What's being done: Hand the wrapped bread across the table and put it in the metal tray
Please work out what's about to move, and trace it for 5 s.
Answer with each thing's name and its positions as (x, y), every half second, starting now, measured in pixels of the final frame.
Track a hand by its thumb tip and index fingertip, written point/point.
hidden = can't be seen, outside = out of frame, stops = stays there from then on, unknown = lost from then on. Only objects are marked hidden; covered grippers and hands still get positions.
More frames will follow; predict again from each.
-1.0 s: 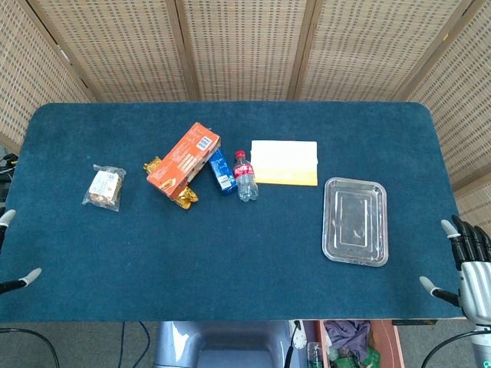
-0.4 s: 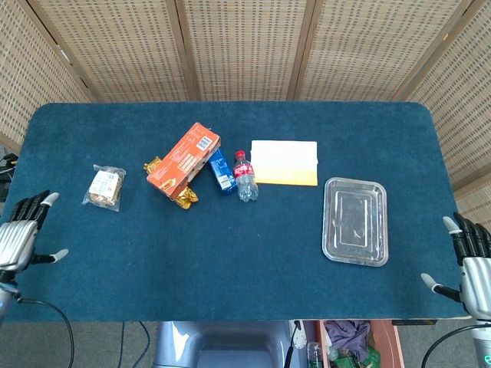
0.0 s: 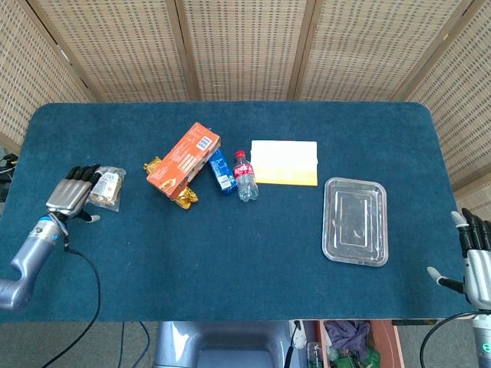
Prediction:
wrapped bread: (104, 188) (106, 186) (121, 194) (198, 231) (240, 250) (240, 250) (240, 250) (239, 251) (263, 240) (304, 214) (340, 219)
left robot hand: (99, 218)/(105, 169) (109, 202)/(120, 166) (120, 208)/(136, 172) (185, 242)/(214, 209) (211, 247)/(245, 205) (89, 222)/(84, 163) (47, 238)/(21, 182) (48, 238)/(24, 182) (49, 239)/(26, 183) (53, 240)/(32, 185) (56, 241)/(35, 185)
right robot hand: (428, 268)/(452, 212) (433, 265)/(460, 210) (433, 267)/(460, 212) (438, 267)/(468, 212) (440, 268)/(470, 213) (379, 265)/(376, 217) (291, 276)/(262, 245) (252, 266)/(232, 242) (266, 250)/(253, 225) (309, 223)/(297, 193) (348, 223)/(335, 186)

